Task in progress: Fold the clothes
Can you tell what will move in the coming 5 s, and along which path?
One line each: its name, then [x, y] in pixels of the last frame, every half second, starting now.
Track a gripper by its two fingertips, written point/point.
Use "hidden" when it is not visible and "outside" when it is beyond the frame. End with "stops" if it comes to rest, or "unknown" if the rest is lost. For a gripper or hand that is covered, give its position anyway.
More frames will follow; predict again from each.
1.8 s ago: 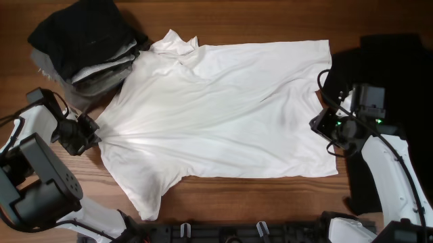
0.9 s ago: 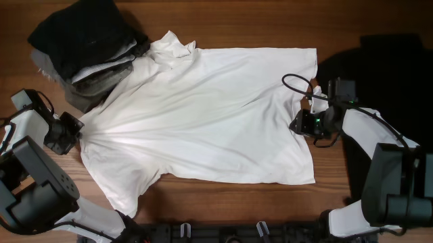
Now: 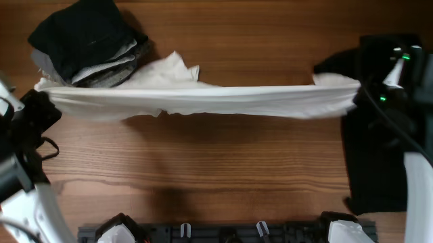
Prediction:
white t-shirt: [191, 95] [193, 138] [220, 124] [231, 116] [231, 116] [231, 116] [231, 116] [231, 116] [231, 115] [232, 115] [233, 109]
robot's left gripper: [42, 95]/[42, 95] outside [69, 41]/[69, 41] [116, 28]/[145, 24] [81, 76]/[105, 68] [120, 148]/[137, 139] [139, 153]/[144, 149] [140, 163]/[153, 153] [137, 150]/[137, 150] [135, 149]/[135, 149] [137, 134]/[137, 134]
robot's right gripper: [367, 89]/[368, 89] [405, 116]/[406, 117] [375, 80]/[376, 80] [339, 54]/[358, 62] [366, 76]/[394, 92] [322, 128]/[342, 142] [315, 135]/[337, 152] [324, 139]/[344, 159] [337, 152]/[353, 172] [338, 167]/[339, 167] [351, 143]/[352, 143]

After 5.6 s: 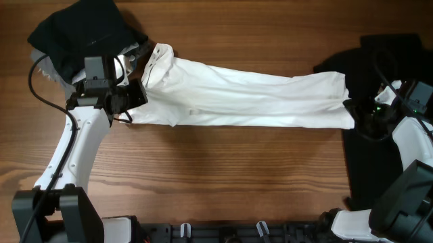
white t-shirt: [234, 97] [234, 96] [234, 96] [233, 96] [233, 96] [233, 96] [220, 104] [209, 111] [205, 113] [216, 119] [219, 121]
robot's left gripper: [140, 91]/[140, 91] [138, 95]/[160, 88] [116, 117]/[133, 110] [106, 109]/[116, 104] [130, 122]/[130, 122] [122, 121]/[139, 108] [127, 131]/[127, 131] [89, 152]/[101, 140] [109, 135]/[121, 123] [116, 132]/[131, 122] [145, 144]/[159, 140]
robot's right gripper: [345, 102]/[345, 102] [335, 84]/[348, 101] [326, 117]/[343, 137] [325, 118]/[343, 138] [325, 119]/[343, 138] [325, 119]/[343, 139] [322, 128]/[339, 147] [313, 113]/[334, 130] [297, 102]/[307, 108] [326, 120]/[327, 120] [330, 118]/[330, 119]

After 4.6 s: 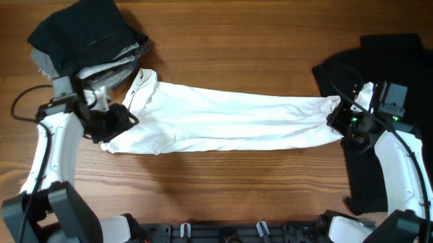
white t-shirt: [219, 121] [219, 121] [219, 121] [219, 121] [219, 122] [218, 122] [218, 122] [212, 119] [197, 118] [188, 118] [186, 118]
robot's left gripper: [123, 129]/[136, 122] [149, 144]/[163, 140] [155, 150]/[167, 148] [162, 132]/[162, 132] [143, 131]/[171, 127] [121, 112]/[152, 104] [120, 110]/[152, 103] [120, 110]/[152, 103] [115, 110]/[147, 101] [110, 106]/[142, 96] [110, 108]/[142, 99]
robot's right gripper: [329, 118]/[329, 118] [330, 118]/[330, 119] [330, 118]/[330, 119] [330, 118]/[331, 119] [320, 112]/[323, 114] [323, 109]/[342, 125] [322, 123]/[323, 124] [337, 105]/[337, 106] [244, 105]/[245, 105] [209, 108]/[210, 108] [217, 108]/[226, 108]

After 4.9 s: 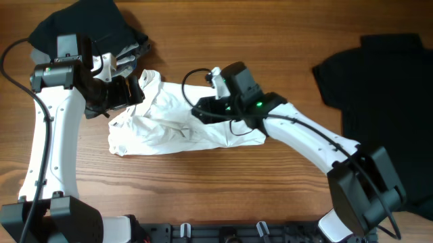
white t-shirt: [186, 118] [186, 119] [193, 119] [205, 119] [217, 118] [189, 111] [191, 116] [193, 117] [195, 117] [194, 116] [191, 116]
robot's left gripper: [110, 106]/[142, 96] [113, 115]/[145, 106] [114, 114]/[145, 106] [147, 121]/[171, 117] [174, 116]/[182, 116] [148, 87]/[148, 87] [188, 115]/[210, 120] [182, 99]/[196, 100] [212, 97]/[232, 103] [159, 124]/[165, 124] [149, 126]/[155, 124]
robot's right gripper: [192, 111]/[204, 109] [260, 108]/[271, 110] [290, 119]/[290, 119] [290, 115]/[299, 118] [290, 115]/[299, 118] [288, 118]/[301, 122] [285, 117]/[304, 124] [279, 111]/[297, 117] [278, 110]/[297, 116] [220, 124]/[232, 125] [178, 127]/[193, 130]

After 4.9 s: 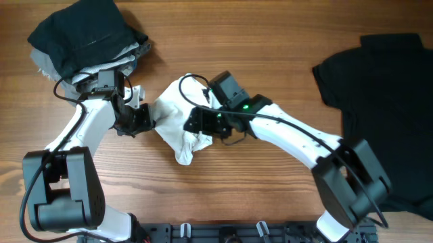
white t-shirt: [190, 116] [193, 116] [193, 117] [214, 117] [238, 111] [233, 117] [227, 125] [229, 122] [231, 120] [177, 54] [83, 36]
robot's left gripper: [149, 126]/[155, 124] [148, 126]/[156, 124] [135, 115]/[157, 109] [163, 127]/[170, 126] [167, 114]/[183, 112] [187, 119]/[199, 115] [184, 136]/[199, 127] [191, 136]/[208, 118] [220, 117]/[226, 112] [188, 71]/[188, 71] [56, 21]/[56, 21]
robot's right gripper: [183, 127]/[200, 130] [223, 132]/[223, 133] [214, 101]/[233, 107] [238, 107]/[238, 108] [260, 102]/[266, 104] [231, 127]/[231, 128] [220, 126]/[222, 127] [236, 120]/[239, 123] [235, 124]/[236, 125] [264, 108]/[267, 110] [267, 105]/[271, 107]

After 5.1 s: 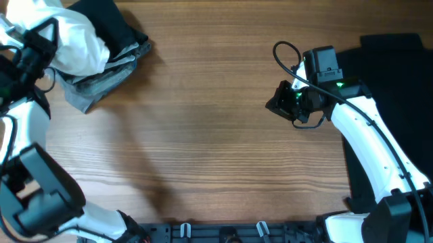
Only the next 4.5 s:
white t-shirt: [62, 35] [85, 39] [79, 47] stops
robot's left gripper: [55, 23]/[56, 23] [67, 37]/[72, 21] [51, 98]/[60, 70] [129, 73]/[168, 89] [127, 82]/[168, 99] [127, 82]/[168, 99] [127, 82]/[168, 99] [127, 82]/[168, 99] [79, 88]/[128, 91] [88, 124]/[128, 123]
robot's right gripper: [267, 105]/[271, 107] [268, 107]/[271, 109] [268, 106]/[271, 108] [302, 97]/[341, 91] [304, 116]/[344, 110] [294, 129]/[334, 112] [280, 137]/[315, 122] stops

